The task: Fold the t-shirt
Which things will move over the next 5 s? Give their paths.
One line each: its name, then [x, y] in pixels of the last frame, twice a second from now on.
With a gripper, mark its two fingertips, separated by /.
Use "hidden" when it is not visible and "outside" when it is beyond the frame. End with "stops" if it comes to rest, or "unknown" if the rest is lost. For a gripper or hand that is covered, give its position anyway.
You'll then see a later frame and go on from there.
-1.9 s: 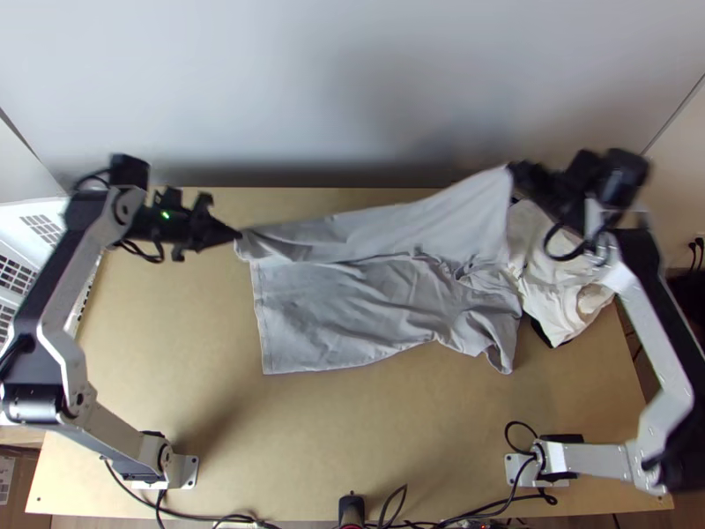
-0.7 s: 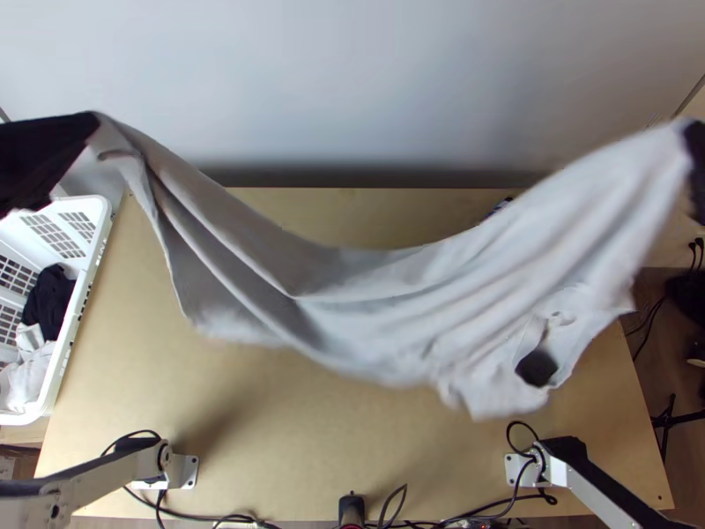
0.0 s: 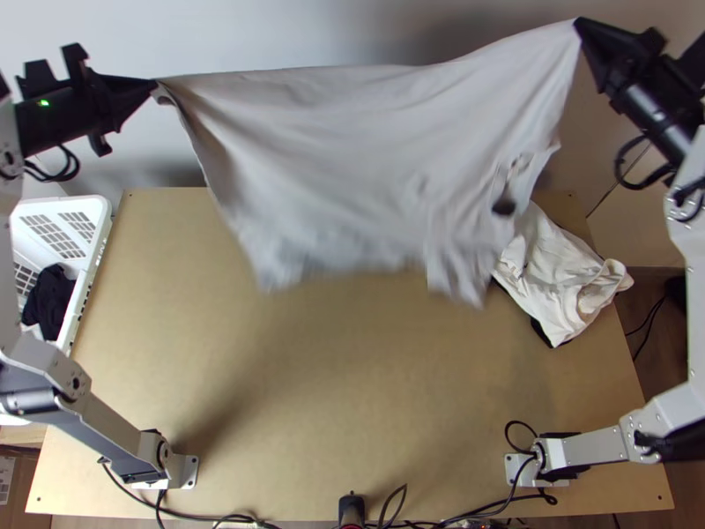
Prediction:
light grey t-shirt: [386, 163] [369, 240] [353, 316] [360, 329] [368, 323] [364, 324] [361, 318] [359, 311] stops
robot's left gripper: [163, 86]/[163, 86] [94, 101]/[94, 101] [123, 151]/[123, 151] [214, 218]/[214, 218] [243, 221]/[243, 221] [247, 202]/[247, 202] [247, 204]/[247, 204] [246, 206]/[246, 206] [247, 206]/[247, 206] [236, 203]/[248, 181] [213, 172]/[232, 147]
robot's right gripper: [570, 13]/[570, 13] outside [630, 139]/[629, 139] [506, 194]/[506, 194] [482, 204]/[482, 204] [460, 199]/[460, 199] [470, 189]/[470, 190] [475, 179]/[475, 179] [470, 175]/[470, 175] [459, 158]/[484, 174] [482, 148]/[510, 169]

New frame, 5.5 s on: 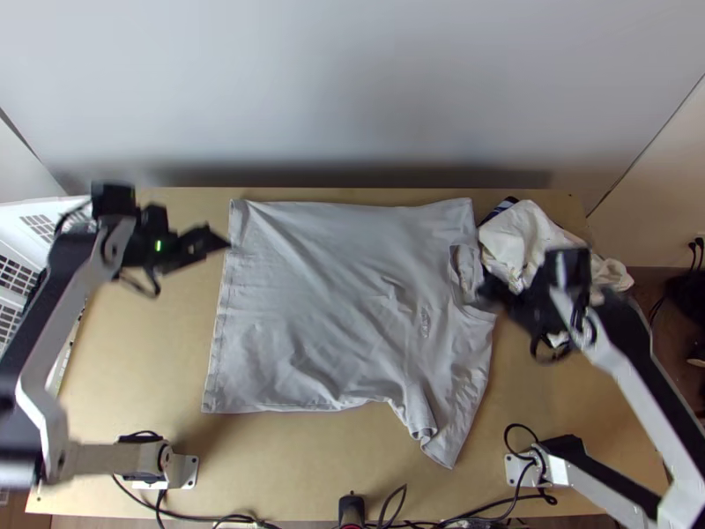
light grey t-shirt: [355, 311] [355, 311] [355, 311] [355, 311] [355, 311] [355, 311] [361, 294] [369, 230] [358, 173] [369, 209] [369, 316]
robot's left gripper: [208, 265]/[235, 252] [208, 348]/[238, 340] [201, 372]/[233, 366] [202, 384]/[235, 378] [203, 395]/[236, 389] [217, 398]/[241, 394] [225, 319]/[225, 319] [178, 187]/[178, 187] [77, 76]/[77, 76] outside [43, 208]/[43, 208]
robot's right gripper: [469, 294]/[501, 317] [471, 367]/[503, 386] [468, 377]/[500, 394] [456, 377]/[489, 393] [452, 375]/[484, 390] [453, 380]/[470, 388] [469, 332]/[469, 332] [507, 213]/[507, 213] [625, 87]/[625, 87] outside outside

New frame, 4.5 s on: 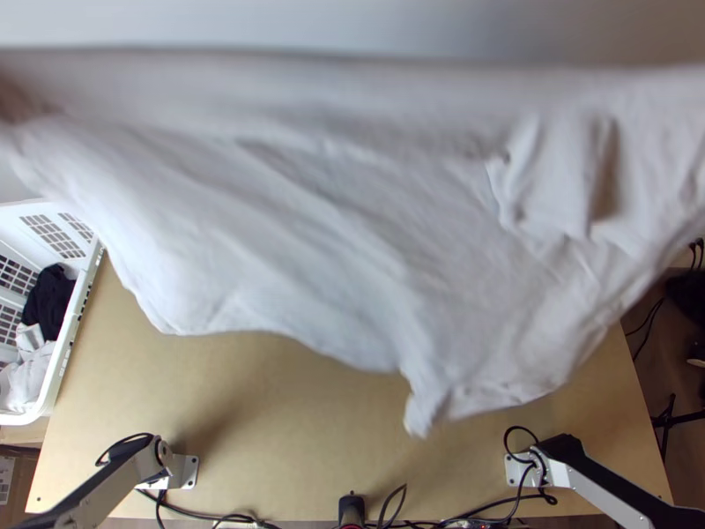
light grey t-shirt: [369, 209] [369, 316] [369, 355] [369, 404] [365, 432] [344, 378] [331, 327] [333, 292] [333, 290] [333, 295] [333, 296]
robot's left gripper: outside [43, 208]/[43, 208] [65, 291]/[65, 291] [17, 381]/[17, 381] [150, 354]/[150, 354] [181, 242]/[181, 242] [192, 204]/[192, 204] [199, 184]/[199, 184] [211, 189]/[211, 189] [221, 200]/[221, 200] [225, 200]/[225, 200]
robot's right gripper: outside outside outside outside [589, 369]/[589, 368] [470, 282]/[470, 282] [453, 211]/[453, 211] [459, 170]/[459, 171] [450, 186]/[451, 187] [437, 204]/[437, 205] [440, 207]/[440, 207]

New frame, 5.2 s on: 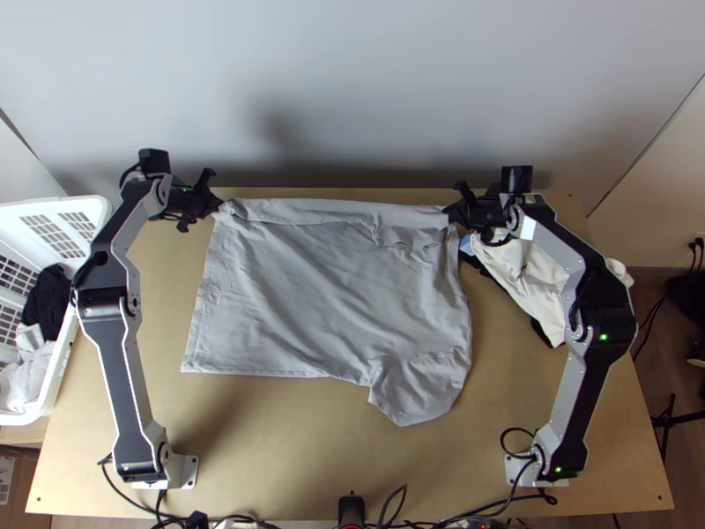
light grey t-shirt: [333, 296] [333, 299] [334, 305] [335, 309] stops
robot's left gripper: [228, 204]/[228, 204] [230, 214]/[230, 214] [215, 236]/[215, 236] [203, 247]/[203, 247] [211, 252]/[211, 252] [205, 256]/[227, 238] [187, 290]/[210, 279] [191, 340]/[216, 331] [187, 348]/[213, 341] [169, 349]/[197, 344] [164, 366]/[191, 359]
robot's right gripper: [442, 209]/[442, 209] [444, 216]/[445, 216] [450, 240]/[451, 240] [456, 267]/[456, 267] [454, 289]/[454, 289] [436, 274]/[467, 286] [457, 314]/[494, 323] [450, 355]/[485, 365] [433, 366]/[467, 375] [436, 365]/[452, 370] [447, 364]/[448, 364]

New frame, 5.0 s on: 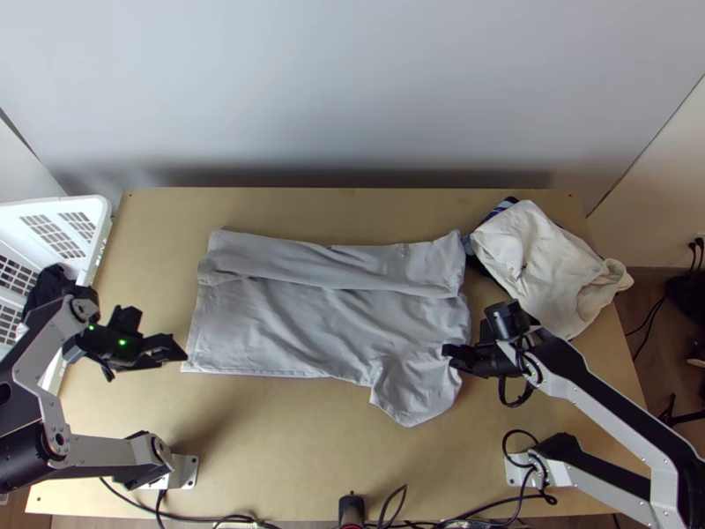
light grey t-shirt: [335, 314] [335, 314] [340, 309] [345, 300] [344, 291] [344, 282] [344, 277] [344, 276] [344, 276] [345, 277] [344, 284]
robot's left gripper: [164, 366]/[191, 359] [202, 367]/[213, 362] [209, 335]/[209, 335] [205, 311]/[205, 311] [213, 276]/[214, 275] [227, 241]/[227, 241] [229, 243]/[229, 243] [240, 258]/[240, 258] [247, 252]/[247, 252] [228, 270]/[228, 270] [227, 303]/[227, 302]
robot's right gripper: [447, 364]/[448, 364] [448, 363]/[448, 363] [451, 353]/[451, 353] [458, 330]/[458, 330] [456, 309]/[456, 310] [452, 291]/[452, 291] [458, 268]/[458, 268] [463, 268]/[463, 268] [457, 270]/[457, 270] [450, 274]/[450, 274] [448, 314]/[448, 314]

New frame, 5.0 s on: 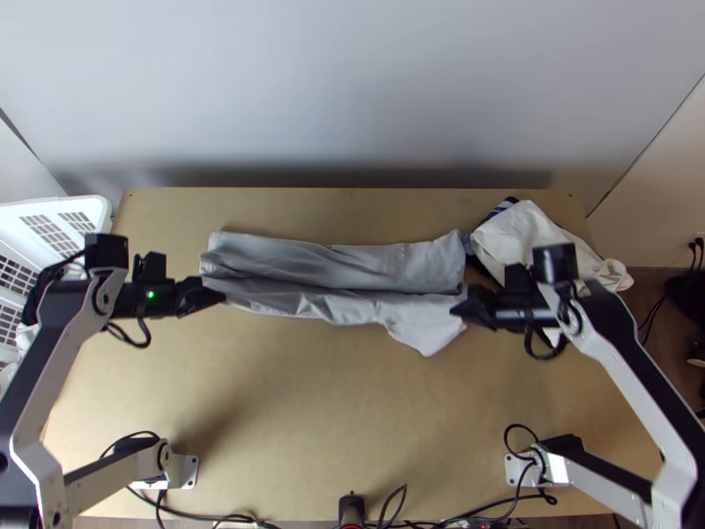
light grey t-shirt: [344, 284] [344, 291] [345, 298] [346, 303] [346, 302] [346, 301] [347, 299] [347, 298] [348, 293] [347, 288] [346, 287]
robot's left gripper: [227, 303]/[227, 302] [224, 320]/[225, 320] [214, 323]/[214, 323] [212, 322]/[212, 322] [210, 317]/[210, 317] [206, 316]/[207, 316] [204, 318]/[204, 317] [201, 320]/[201, 319] [196, 319]/[196, 318] [194, 306]/[194, 306] [191, 300]/[191, 300]
robot's right gripper: [448, 314]/[448, 314] [456, 347]/[456, 347] [472, 358]/[472, 359] [467, 335]/[488, 351] [456, 384]/[487, 403] [443, 390]/[471, 400] [453, 356]/[453, 356] [465, 338]/[465, 338] [489, 320]/[489, 321] [484, 304]/[484, 304] [470, 294]/[471, 294]

